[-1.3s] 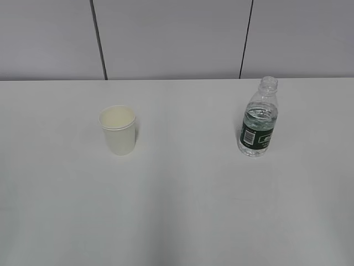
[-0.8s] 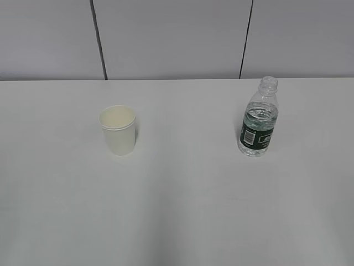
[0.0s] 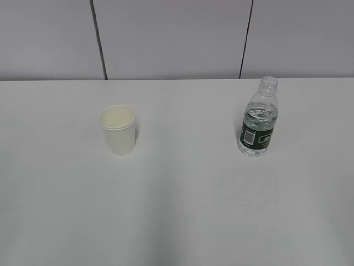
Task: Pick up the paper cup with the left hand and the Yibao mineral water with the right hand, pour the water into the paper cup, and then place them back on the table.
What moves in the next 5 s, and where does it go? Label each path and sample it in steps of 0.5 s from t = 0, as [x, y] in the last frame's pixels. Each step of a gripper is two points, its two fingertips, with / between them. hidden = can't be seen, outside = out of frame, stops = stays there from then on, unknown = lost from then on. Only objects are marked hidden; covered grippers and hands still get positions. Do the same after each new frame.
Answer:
robot's left gripper: outside outside outside outside outside [28, 51]/[54, 54] [44, 72]/[69, 75] [48, 111]/[72, 115] [59, 121]/[82, 126] [84, 126]/[105, 134] [89, 138]/[109, 146]

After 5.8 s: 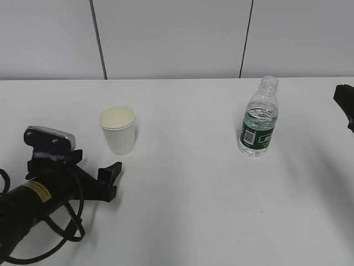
robot's left gripper: [89, 159]/[115, 167] [105, 144]/[130, 152] [113, 131]/[137, 138] [113, 132]/[137, 138] [115, 130]/[136, 135] stops
robot's right gripper: [340, 91]/outside [335, 75]/outside [336, 74]/outside [336, 74]/outside [336, 74]/outside [335, 74]/outside [312, 100]/[345, 98] [278, 124]/[307, 119] [264, 134]/[290, 129] [257, 132]/[282, 127] [248, 130]/[272, 124]

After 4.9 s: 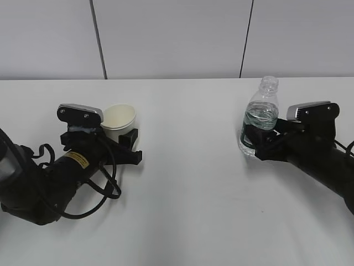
white paper cup: [120, 129] [120, 129] [120, 129] [120, 129] [129, 132] [137, 135] [146, 139] [156, 136] [166, 125] [172, 125] [176, 127]
clear water bottle with green label: [259, 119] [259, 117] [257, 115] [257, 115] [258, 115] [257, 114] [254, 114] [248, 108] [240, 96] [232, 87] [226, 79]
robot's left gripper: [116, 130]/[134, 134] [116, 130]/[134, 134] [116, 130]/[134, 134] [116, 130]/[134, 134] [125, 132]/[142, 137] [134, 134]/[150, 142] [144, 137]/[159, 146] [154, 142]/[168, 151] [165, 123]/[179, 133] [171, 123]/[185, 134] [174, 125]/[187, 136]
robot's right gripper: [250, 130]/[273, 125] [245, 124]/[268, 118] [242, 124]/[264, 118] [242, 124]/[263, 119] [243, 124]/[263, 119] [243, 125]/[262, 119] [240, 126]/[258, 119] [236, 121]/[253, 111] [229, 110]/[245, 97] [222, 101]/[235, 84] [219, 92]/[230, 72]

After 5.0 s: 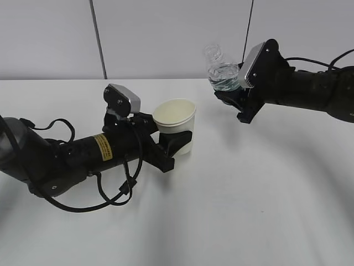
white paper cup: [175, 127] [180, 123] [183, 123] [187, 124] [194, 124] [196, 124] stops
clear water bottle with green label: [226, 79] [226, 77] [227, 80] [227, 83] [228, 82] [229, 82] [230, 78] [230, 73] stops
robot's left gripper: [174, 125]/[187, 135] [179, 120]/[192, 131] [185, 121]/[198, 132] [185, 122]/[198, 133] [193, 120]/[205, 132] stops
robot's right gripper: [220, 92]/[230, 72] [220, 94]/[229, 72] [221, 94]/[228, 71] [222, 95]/[227, 71] [224, 92]/[227, 68] [226, 92]/[227, 68] [229, 88]/[229, 64] [230, 80]/[231, 56] stops

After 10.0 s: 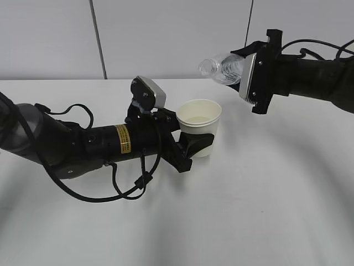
white paper cup: [199, 128] [198, 128] [191, 125] [159, 114] [125, 102] [107, 99] [96, 100] [91, 103] [92, 106] stops
clear water bottle with green label: [231, 69] [234, 69] [237, 68] [239, 67] [241, 68] [236, 74] [233, 84] stops
robot's left gripper: [196, 125]/[209, 138] [196, 125]/[208, 138] [189, 122]/[201, 134] [158, 112]/[171, 122] [122, 100]/[135, 106] [106, 98]/[120, 104] [95, 98]/[109, 103] [90, 101]/[105, 105] [91, 107]/[105, 110] [93, 108]/[108, 111] [91, 107]/[110, 112]
robot's right gripper: [230, 80]/[235, 56] [232, 83]/[242, 61] [234, 85]/[247, 67] [234, 84]/[248, 69] [233, 82]/[249, 69] [226, 87]/[242, 78] [223, 95]/[239, 87] stops

